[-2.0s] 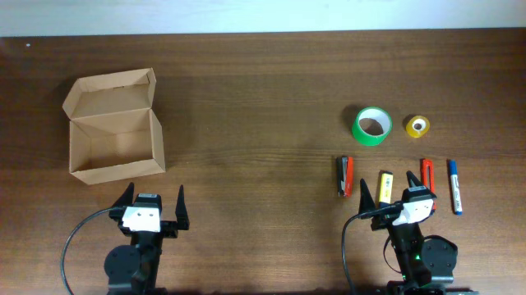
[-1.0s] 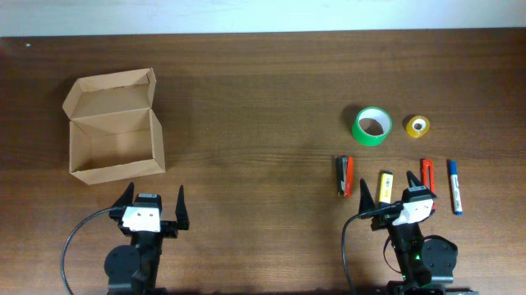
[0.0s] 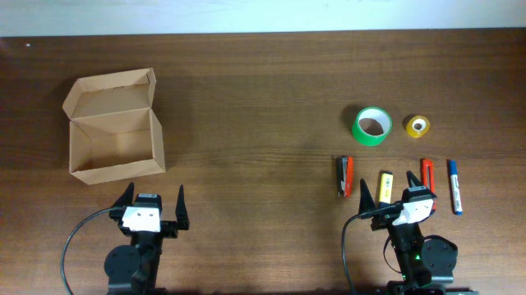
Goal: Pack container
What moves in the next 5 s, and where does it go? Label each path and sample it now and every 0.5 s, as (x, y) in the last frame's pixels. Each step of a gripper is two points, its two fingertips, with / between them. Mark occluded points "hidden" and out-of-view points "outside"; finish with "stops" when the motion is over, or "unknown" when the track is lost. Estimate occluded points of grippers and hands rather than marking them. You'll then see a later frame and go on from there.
open cardboard box: (115, 127) (115, 127) (115, 127) (115, 127) (115, 127) (115, 127) (115, 127) (115, 127) (120, 122) (128, 107) (146, 52)
robot's left gripper: (135, 185)/(180, 187) (135, 184)/(181, 186) (113, 174)/(165, 174) (80, 90)/(140, 96) (80, 92)/(135, 98) (88, 86)/(141, 91) (120, 135)/(158, 129) (134, 143)/(165, 137) (165, 143)/(167, 143) (172, 134)/(172, 134) (201, 79)/(201, 79)
robot's right gripper: (365, 180)/(407, 173) (365, 180)/(407, 173) (364, 178)/(404, 170) (386, 126)/(435, 120) (393, 84)/(440, 83) (391, 96)/(433, 101) (404, 105)/(448, 114) (413, 104)/(457, 116) (413, 104)/(457, 116) (413, 104)/(457, 115) (439, 112)/(483, 128)

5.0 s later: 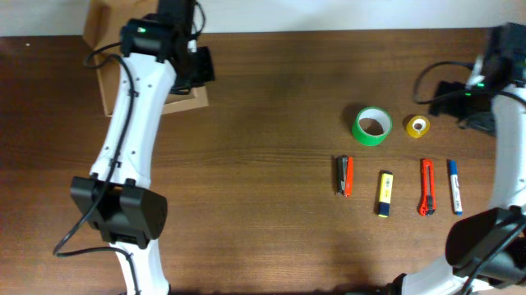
open cardboard box: (146, 52) (181, 57) (247, 90) (251, 96) (255, 103) (260, 109) stops
robot's left gripper: (201, 79)/(201, 79) (240, 86)/(240, 86) (287, 122)/(287, 122) (308, 134)/(308, 134) (305, 135)/(305, 135) (294, 134)/(304, 134) (282, 87)/(316, 91) (124, 54)/(167, 44) (41, 82)/(82, 58) stops
robot's right gripper: (439, 112)/(483, 128) outside outside outside (515, 128)/outside (509, 126)/outside (502, 126)/outside (409, 110)/(409, 110) (376, 123)/(376, 123) (385, 125)/(406, 127) (389, 118)/(411, 121)

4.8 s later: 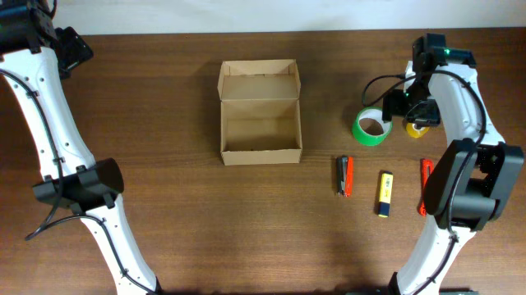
green tape roll: (372, 126) (372, 126) (372, 126) (376, 108) (376, 83) (289, 97) (283, 125) (278, 126) (272, 127) (272, 129) (275, 131)
robot's left gripper: (39, 85)/(78, 59) (42, 84)/(81, 58) (42, 84)/(81, 58) (42, 84)/(81, 58) (42, 84)/(81, 58) (42, 84)/(81, 58) (42, 84)/(81, 58) (46, 83)/(85, 57) (47, 83)/(86, 57) (49, 83)/(87, 56) (52, 82)/(90, 56)
robot's right gripper: (386, 120)/(416, 123) (384, 124)/(405, 127) (380, 134)/(387, 135) (382, 140)/(383, 140) (386, 86)/(386, 86) (301, 93)/(301, 93) (295, 117)/(295, 117) (287, 107)/(287, 107) (280, 114)/(280, 114) (284, 118)/(284, 118) (284, 127)/(285, 127)

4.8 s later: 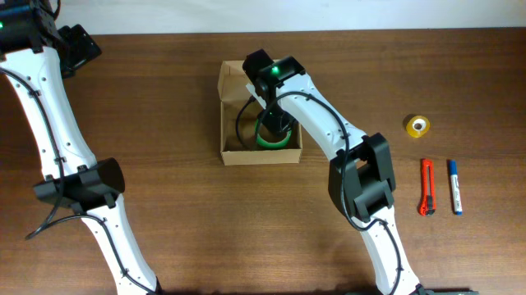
small yellow tape roll: (417, 126) (417, 126) (417, 126) (417, 126) (417, 126) (417, 126) (417, 126) (422, 131) (411, 99) (399, 67) (342, 93)
robot's right gripper: (284, 125)/(285, 125) (277, 134)/(292, 121) (276, 124)/(295, 109) (351, 65)/(382, 56) (464, 88)/(500, 98) (431, 117)/(456, 125) (418, 128)/(440, 135) (426, 133)/(427, 134) (423, 129)/(424, 129) (399, 68)/(399, 68) (287, 115)/(287, 115)

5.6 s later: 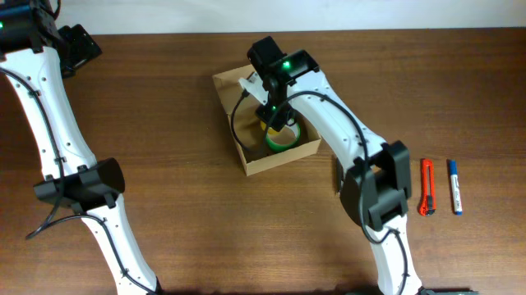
small yellow tape roll: (272, 123) (282, 128) (284, 129) (285, 132) stops
robot's right gripper: (277, 119)/(277, 119) (288, 118)/(288, 118) (286, 122)/(287, 122) (288, 130)/(288, 130) (285, 127)/(293, 120) (313, 67)/(313, 67) (450, 116)/(460, 116) (473, 157)/(484, 158) (447, 176)/(471, 177) (444, 188)/(461, 189) (453, 189)/(463, 191)

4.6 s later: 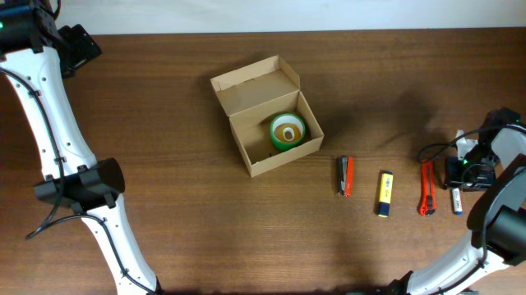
open cardboard box: (268, 116) (268, 116) (268, 116) (268, 116) (268, 116) (268, 116) (268, 116) (272, 118) (276, 120) stops
green tape roll: (288, 131) (288, 131) (288, 131) (288, 131) (288, 131) (288, 131) (288, 131) (291, 133) (295, 135) stops
blue and white marker: (455, 187) (455, 188) (461, 176) (457, 121) (331, 102) (278, 104) (276, 120) (275, 137) (273, 153) (272, 162) (272, 162)
robot's right gripper: (447, 188)/(463, 189) (453, 190)/(461, 191) (452, 186)/(452, 186) (469, 99)/(469, 99) (307, 79)/(308, 79) (275, 111)/(275, 111) (278, 123)/(278, 122) (276, 139)/(277, 139) (273, 165)/(273, 140) (260, 117)/(262, 110) (337, 55)/(338, 55)

